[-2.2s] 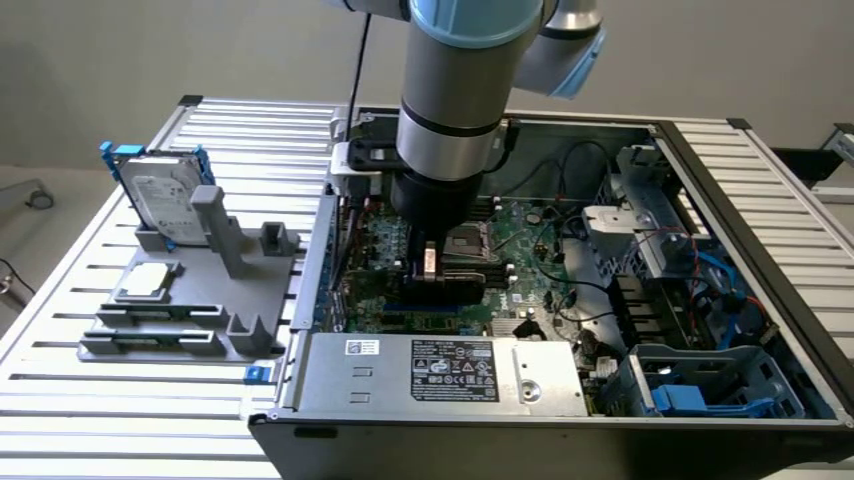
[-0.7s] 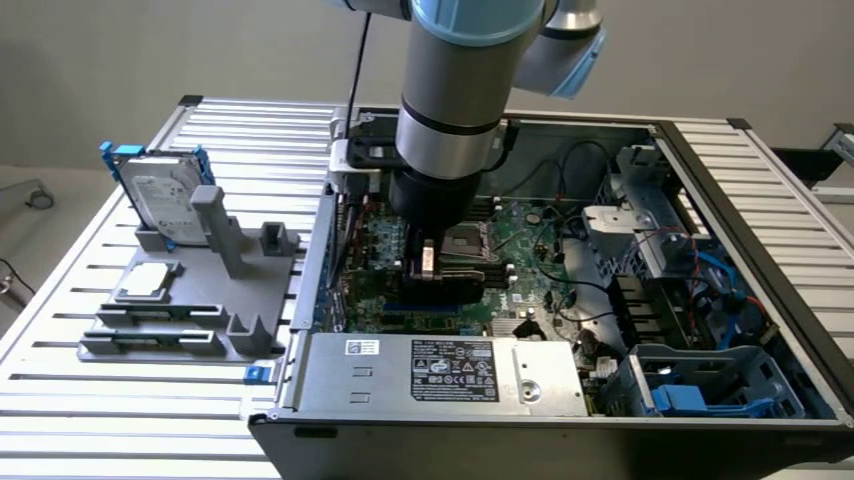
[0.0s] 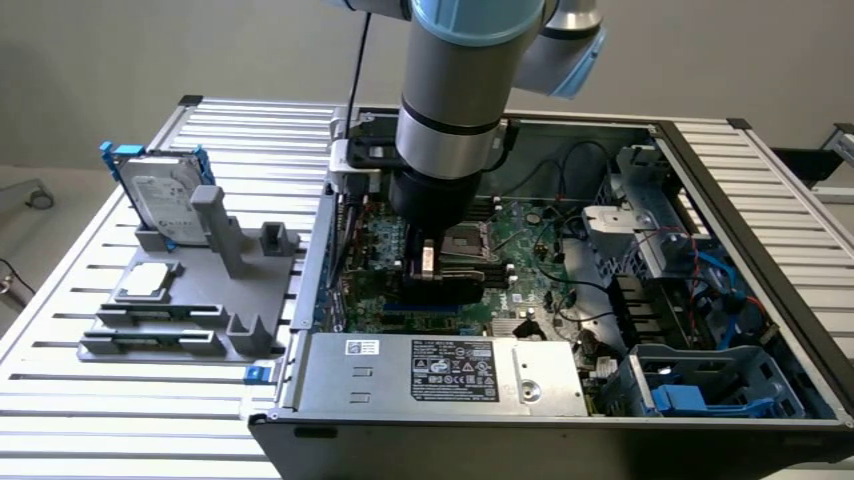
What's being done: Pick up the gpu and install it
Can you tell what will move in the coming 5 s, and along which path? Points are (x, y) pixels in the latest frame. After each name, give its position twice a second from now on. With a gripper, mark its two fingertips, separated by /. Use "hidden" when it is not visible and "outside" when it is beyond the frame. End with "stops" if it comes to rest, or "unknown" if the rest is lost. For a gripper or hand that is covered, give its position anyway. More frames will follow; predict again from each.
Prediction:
gripper: (411, 275)/(411, 288) (411, 276)/(411, 288) (411, 276)/(411, 289) (411, 277)/(411, 289) (411, 274)/(412, 292) (411, 265)/(412, 298) (411, 256)/(413, 296) (413, 256)/(415, 295) (417, 256)/(419, 296) (417, 258)/(419, 294) (418, 265)/(419, 288)

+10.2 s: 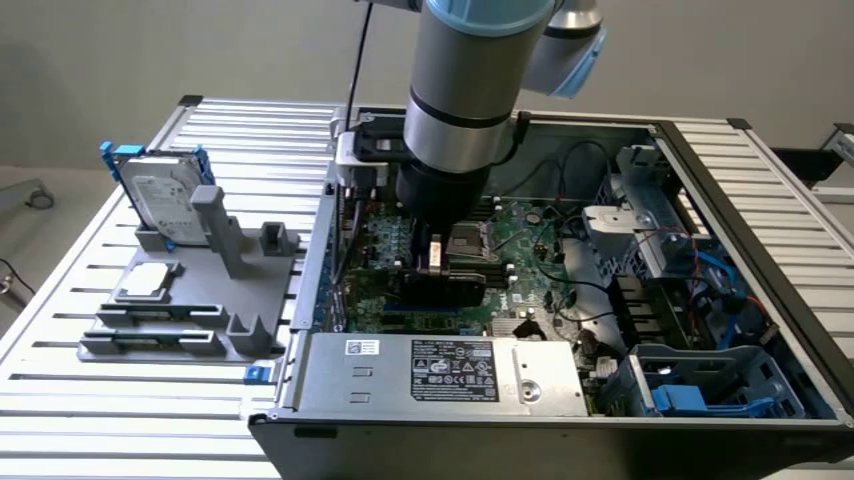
gripper: (417, 270)/(417, 282) (417, 272)/(417, 284) (417, 273)/(417, 285) (417, 273)/(417, 285) (417, 273)/(417, 285) (417, 274)/(417, 285) (417, 274)/(417, 286) (417, 273)/(417, 286) (417, 265)/(418, 290) (417, 253)/(419, 290) (417, 243)/(419, 279)

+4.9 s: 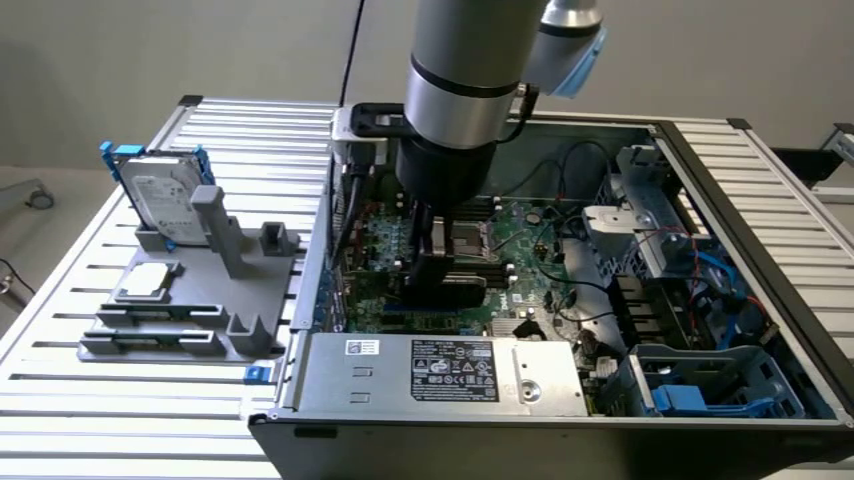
gripper: (417, 245)/(419, 282) (417, 241)/(419, 273) (418, 247)/(419, 265) (418, 256)/(418, 258) (418, 262)/(418, 263) stops

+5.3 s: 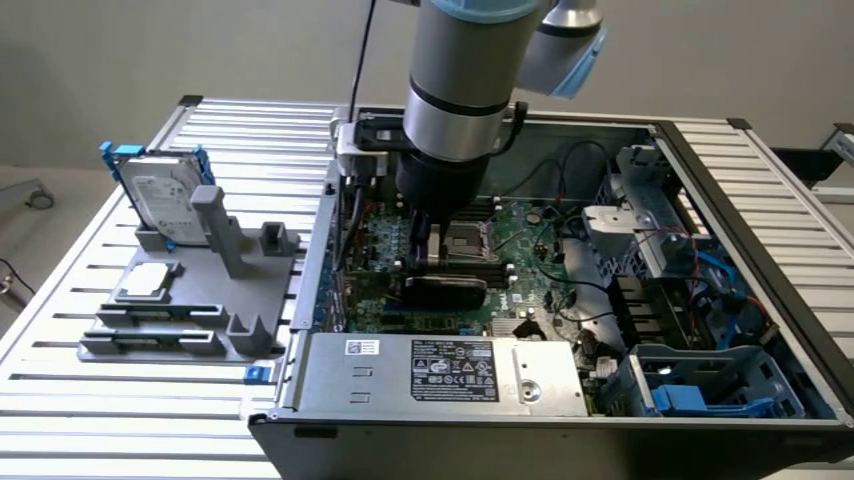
gripper: (416, 269)/(416, 270) (416, 270)/(416, 270) (417, 261)/(417, 261) (412, 256)/(412, 257) (401, 255)/(401, 256) (391, 254)/(391, 255) (380, 254)/(380, 255) (369, 255)/(369, 255) (361, 254)/(360, 254) stops

